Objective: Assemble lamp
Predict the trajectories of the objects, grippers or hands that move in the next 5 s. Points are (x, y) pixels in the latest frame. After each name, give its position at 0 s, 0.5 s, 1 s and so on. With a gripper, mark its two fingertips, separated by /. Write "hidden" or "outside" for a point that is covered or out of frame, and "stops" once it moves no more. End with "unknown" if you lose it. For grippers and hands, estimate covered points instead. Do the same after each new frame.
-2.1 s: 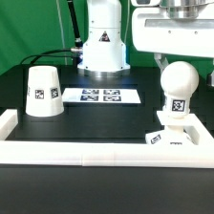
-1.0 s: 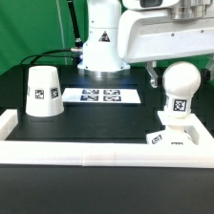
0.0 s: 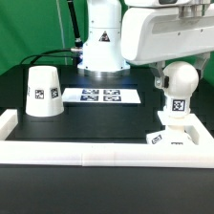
gripper: (166, 86)/(192, 80) (161, 83)/(196, 82) (161, 82)/(196, 84) (166, 80)/(195, 86) (180, 79)/(194, 87) (178, 77)/(202, 85) (170, 80)/(208, 84) (162, 81)/(205, 83) (161, 85)/(202, 82) (163, 87)/(195, 81) (165, 86)/(193, 82)

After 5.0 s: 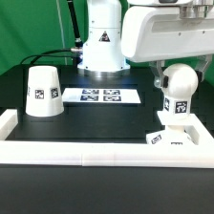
gripper: (165, 86)/(193, 82) (161, 84)/(197, 84) (160, 82)/(196, 85) (166, 81)/(194, 87) (176, 79)/(192, 88) (170, 80)/(201, 88) (163, 83)/(204, 87) (158, 87)/(202, 86) (159, 89)/(197, 85) (163, 90)/(193, 86) (163, 88)/(198, 87)

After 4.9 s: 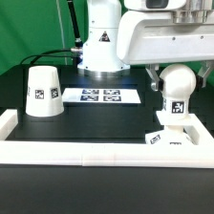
white lamp bulb: (177, 90) (178, 90) (178, 90) (180, 90) (182, 90) (180, 89) (172, 88) (169, 88) stops
white lamp base: (173, 133) (175, 133) (175, 133) (175, 133) (175, 132) (173, 131) (167, 131) (165, 131) stops
gripper: (162, 89)/(195, 87) (161, 86)/(197, 89) (162, 85)/(195, 90) (167, 84)/(190, 92) (175, 84)/(184, 92) (184, 82)/(183, 89) (183, 76)/(187, 83) (169, 62)/(184, 66) (162, 66)/(188, 70) (136, 60)/(167, 62) (124, 61)/(154, 64)

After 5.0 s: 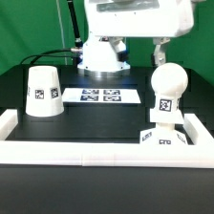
gripper: (124, 61)/(154, 64) (75, 59)/(104, 61) (61, 63)/(89, 67) (68, 65)/(98, 71) (68, 65)/(99, 70) (66, 65)/(96, 69) (64, 65)/(93, 68) (48, 63)/(78, 65) (45, 70)/(74, 73) (45, 76)/(74, 79) (55, 78)/(64, 79)

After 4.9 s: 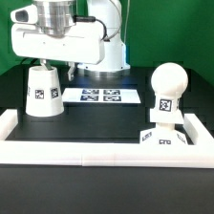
white conical lamp shade: (44, 92) (45, 89) (55, 82) (67, 69) (78, 57) (99, 34) (112, 32) (145, 19) (158, 23) (168, 27) (171, 46)
gripper: (51, 77)/(67, 79) (58, 78)/(60, 79) (66, 73)/(68, 74) (85, 50)/(87, 50) (91, 44)/(94, 44) (121, 16)/(123, 16) (124, 18)/(126, 18) outside (190, 4)/(193, 3) (191, 7)/(195, 7) (193, 25)/(196, 25)

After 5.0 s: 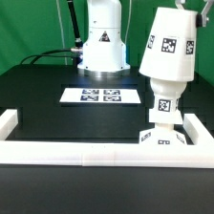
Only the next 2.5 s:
white lamp bulb: (168, 89) (168, 89) (168, 89) (166, 90) (159, 89) (154, 88)
white lamp base: (164, 131) (164, 131) (164, 132) (162, 132) (156, 131) (151, 130)
white conical lamp shade: (171, 46) (172, 60) (171, 74) (168, 85) (160, 92) (155, 94)
gripper: (193, 25)/(196, 25) (194, 41)/(197, 41) (191, 56)/(194, 56) (195, 67)/(197, 67) (179, 65)/outside (167, 39)/(212, 38)

